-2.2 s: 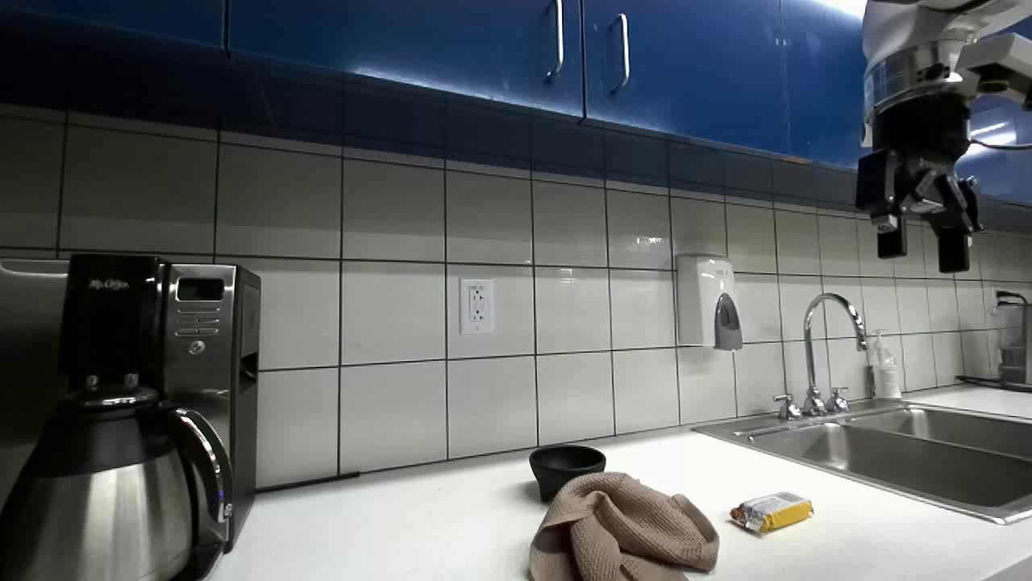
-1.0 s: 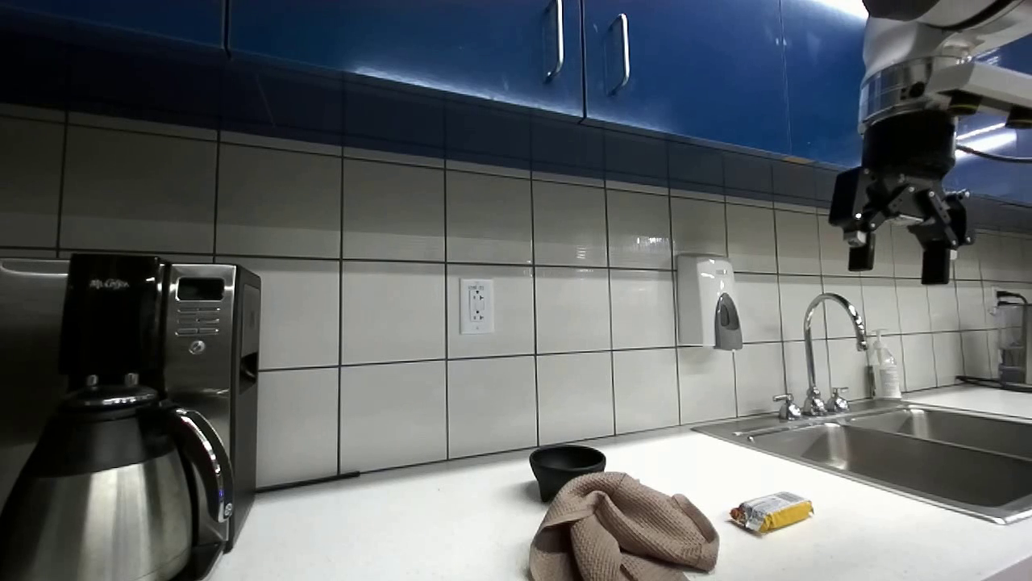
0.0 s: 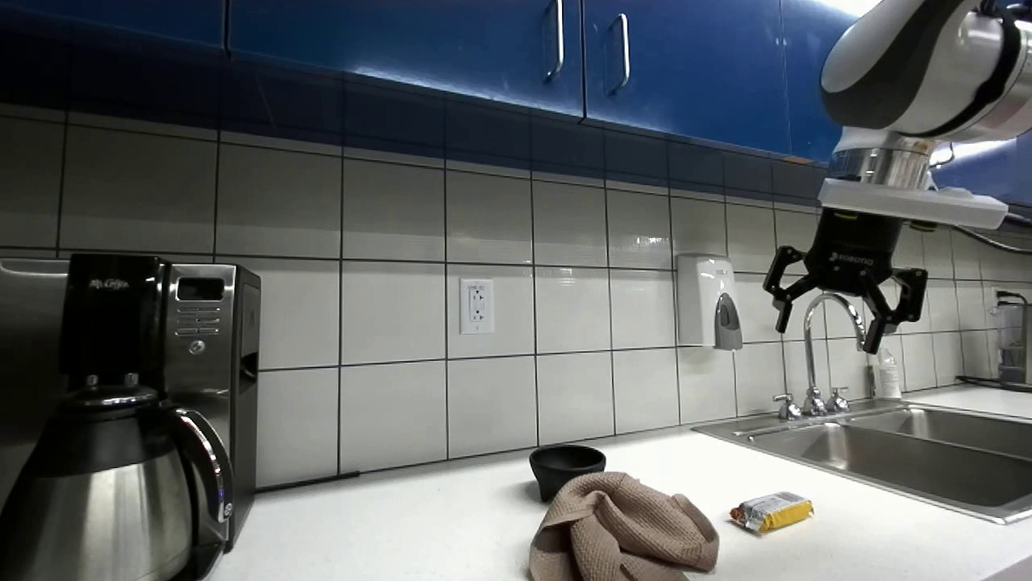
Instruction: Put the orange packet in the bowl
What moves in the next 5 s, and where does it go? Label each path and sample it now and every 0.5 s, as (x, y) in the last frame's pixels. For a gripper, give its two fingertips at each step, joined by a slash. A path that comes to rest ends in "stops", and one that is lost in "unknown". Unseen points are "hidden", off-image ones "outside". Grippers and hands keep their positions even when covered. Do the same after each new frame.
orange snack packet: (771, 513) (771, 513) (771, 513) (771, 513) (771, 513) (771, 513) (771, 513) (771, 513) (771, 514) (768, 510) (747, 477)
gripper: (864, 351)/(784, 333) (841, 380)/(763, 361) (835, 413)/(758, 392) (820, 433)/(748, 412) (804, 456)/(735, 437) (808, 484)/(738, 464) (822, 498)/(751, 477) (823, 509)/(752, 489) (811, 518)/(755, 502) (795, 519)/(763, 509) (767, 483)/(737, 472)

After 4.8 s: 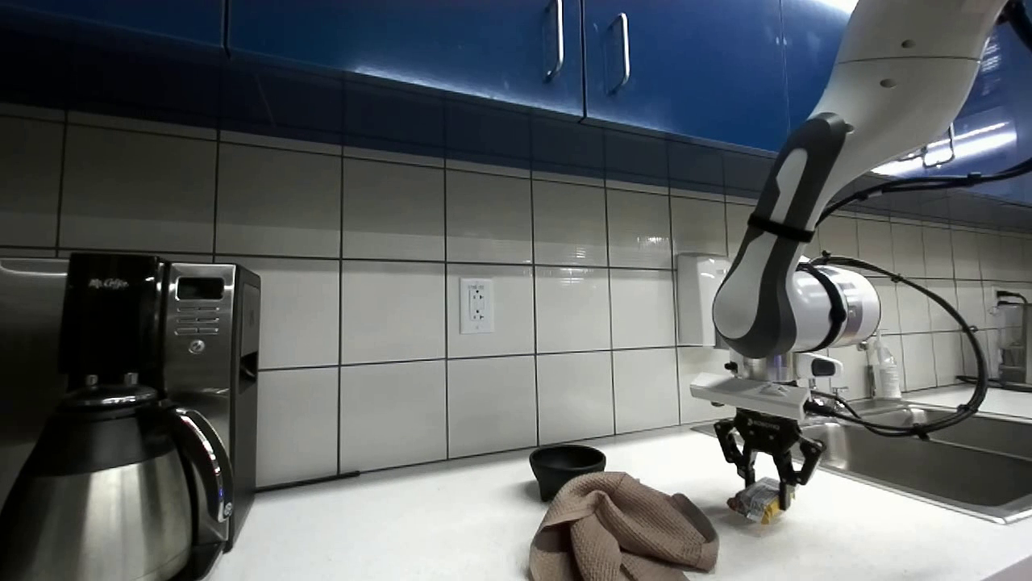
orange snack packet: (761, 500) (727, 443) (698, 410) (673, 410) (649, 410) (625, 411) (611, 422) (601, 430) (592, 431) (593, 434) (592, 444)
gripper: (783, 506)/(752, 497) (748, 448)/(719, 437) (719, 416)/(689, 406) (692, 413)/(662, 403) (666, 407)/(636, 398) (644, 417)/(615, 409) (631, 428)/(604, 421) (618, 438)/(592, 431) (606, 437)/(581, 429) (608, 437)/(582, 431) (608, 451)/(582, 445)

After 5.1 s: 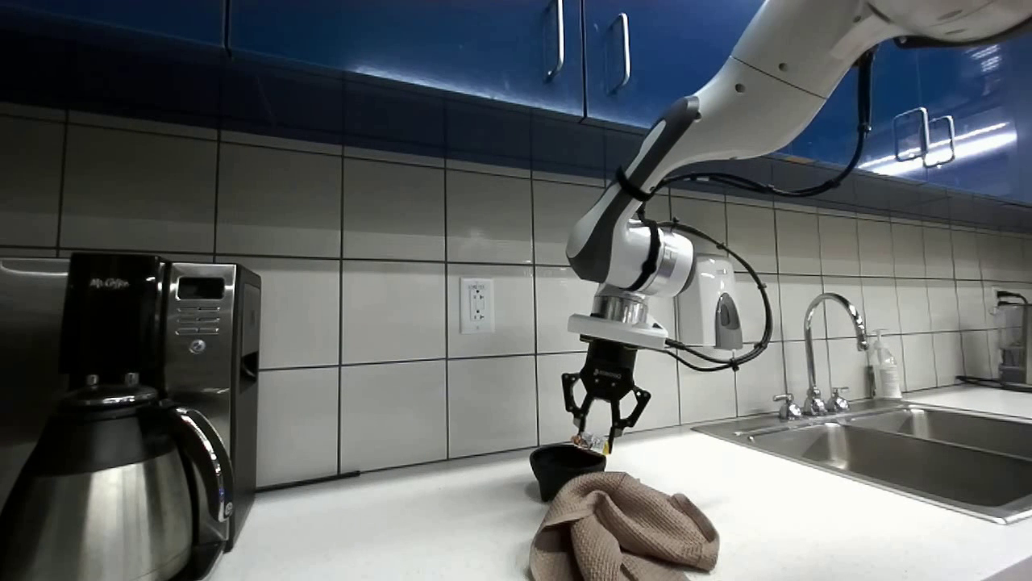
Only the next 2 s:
gripper: (608, 452)/(582, 446) (617, 454)/(573, 443) (629, 451)/(574, 437) (630, 433)/(574, 418) (660, 425)/(596, 409)

